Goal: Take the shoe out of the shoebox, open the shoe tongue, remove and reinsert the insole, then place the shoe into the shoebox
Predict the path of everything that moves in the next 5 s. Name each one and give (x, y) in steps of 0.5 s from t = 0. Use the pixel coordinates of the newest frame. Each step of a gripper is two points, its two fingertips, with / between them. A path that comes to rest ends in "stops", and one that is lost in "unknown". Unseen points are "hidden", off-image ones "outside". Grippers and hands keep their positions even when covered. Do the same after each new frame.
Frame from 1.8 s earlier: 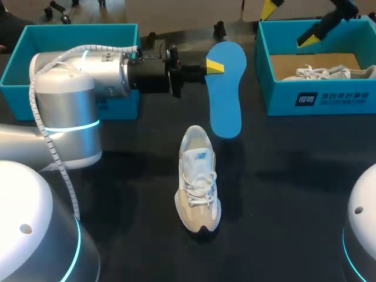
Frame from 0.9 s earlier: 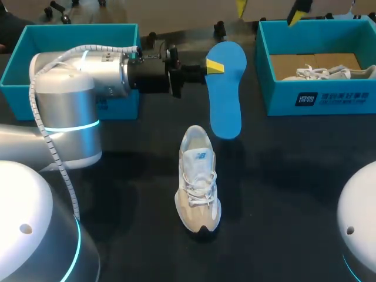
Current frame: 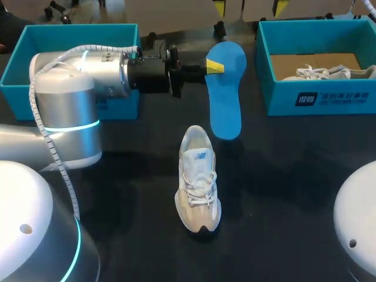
black and blue insole: (226, 89) (226, 89) (226, 89) (226, 89) (226, 89) (226, 89) (226, 89) (225, 89) (217, 77) (215, 67) (212, 66)
robot's left gripper: (223, 71)/(223, 69) (223, 71)/(223, 69) (223, 71)/(223, 69) (223, 71)/(223, 69) (223, 71)/(223, 69) (223, 71)/(223, 69) (223, 71)/(223, 69) (223, 71)/(223, 70) (213, 67)/(213, 66) (213, 63)/(213, 64) (209, 71)/(209, 73)
robot's right gripper: (224, 17)/(271, 16) (226, 17)/(272, 20) (247, 29)/(291, 39) (263, 33)/(302, 48) (276, 32)/(306, 53) (279, 47)/(301, 69) (281, 59)/(293, 83) (282, 65)/(287, 91) (282, 64)/(285, 89) (279, 66)/(282, 91) (278, 67)/(281, 92)

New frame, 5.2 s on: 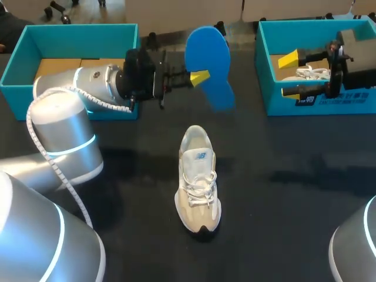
black and blue insole: (210, 66) (210, 69) (210, 70) (210, 71) (211, 71) (216, 69) (222, 67) (226, 65) (226, 64) (226, 62) (226, 60)
robot's left gripper: (208, 71)/(208, 73) (208, 70)/(208, 73) (207, 70)/(207, 73) (207, 72)/(208, 74) (207, 72)/(207, 74) (212, 72)/(212, 74) (219, 69)/(219, 71) (224, 65)/(224, 66) (223, 63)/(223, 65) (222, 60)/(222, 68) (209, 48)/(208, 76)
robot's right gripper: (278, 67)/(281, 92) (277, 65)/(280, 90) (274, 62)/(277, 88) (272, 61)/(275, 86) (271, 62)/(274, 87) (245, 65)/(250, 87) (232, 63)/(236, 82) (225, 69)/(227, 79) (225, 70)/(226, 78) (225, 72)/(225, 73) (226, 71)/(227, 72)

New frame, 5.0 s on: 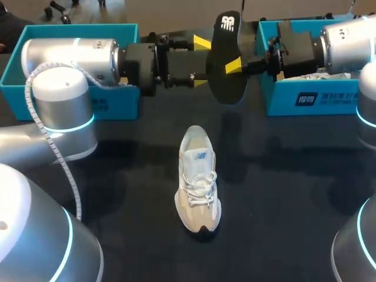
black and blue insole: (226, 60) (226, 55) (224, 48) (223, 47) (222, 48) (219, 52) (213, 56) (210, 59) (209, 66) (205, 77) (198, 84)
robot's left gripper: (209, 48)/(208, 76) (195, 47)/(193, 82) (188, 52)/(186, 88) (188, 53)/(187, 88) (188, 58)/(186, 91) (179, 76)/(178, 105) (172, 95)/(172, 119) (165, 106)/(168, 127) (164, 116)/(167, 136) (163, 124)/(164, 145) (163, 125)/(163, 146)
robot's right gripper: (226, 71)/(227, 72) (227, 68)/(228, 69) (225, 65)/(225, 65) (224, 64)/(224, 64) (224, 62)/(224, 62) (221, 71)/(221, 71) (213, 79)/(213, 79) (212, 82)/(212, 82) (211, 87)/(211, 86) (207, 102)/(207, 101) (197, 107)/(197, 107)

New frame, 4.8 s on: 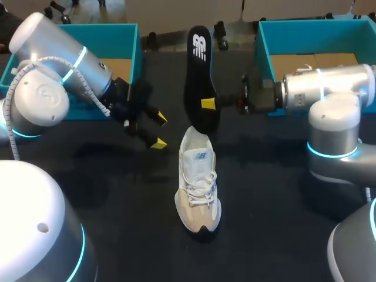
black and blue insole: (200, 82) (195, 86) (197, 90) (199, 96) (199, 99) (200, 102) (199, 98) (197, 96) (195, 101) (193, 105) (192, 111)
robot's left gripper: (164, 125)/(164, 145) (163, 128)/(162, 149) (166, 135)/(165, 155) (170, 136)/(167, 158) (173, 136)/(169, 158) (173, 138)/(169, 161) stops
robot's right gripper: (201, 104)/(202, 104) (196, 108)/(196, 108) (198, 112)/(198, 112) (200, 118)/(200, 118) (201, 122)/(201, 122) (200, 124)/(200, 123) (199, 120)/(200, 120) (198, 118)/(198, 118) (194, 120)/(194, 120) (193, 125)/(193, 125) (192, 132)/(192, 131)

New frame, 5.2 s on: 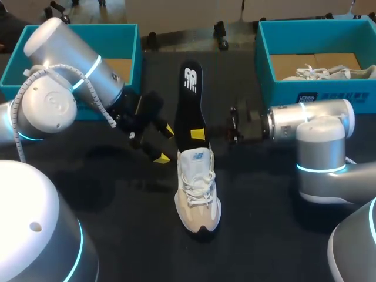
black and blue insole: (191, 114) (193, 122) (193, 124) (194, 126) (194, 128) (194, 131) (194, 134) (194, 141) (194, 147) (196, 147) (196, 152)
robot's right gripper: (191, 135)/(191, 134) (193, 142)/(193, 141) (194, 147)/(194, 147) (194, 146)/(195, 145) (194, 142)/(195, 139) (192, 135)/(192, 134) (193, 142)/(193, 141) (192, 151)/(192, 151) (191, 155)/(192, 155) (190, 145)/(190, 143) (191, 145)/(191, 145)

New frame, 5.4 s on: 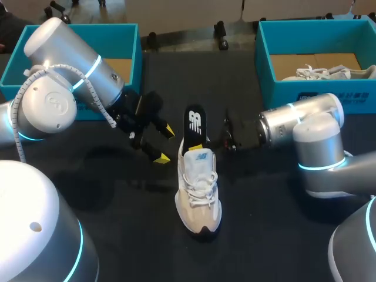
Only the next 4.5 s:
black and blue insole: (196, 156) (196, 158) (196, 159) (196, 161) (196, 165) (196, 170) (197, 173) (197, 176) stops

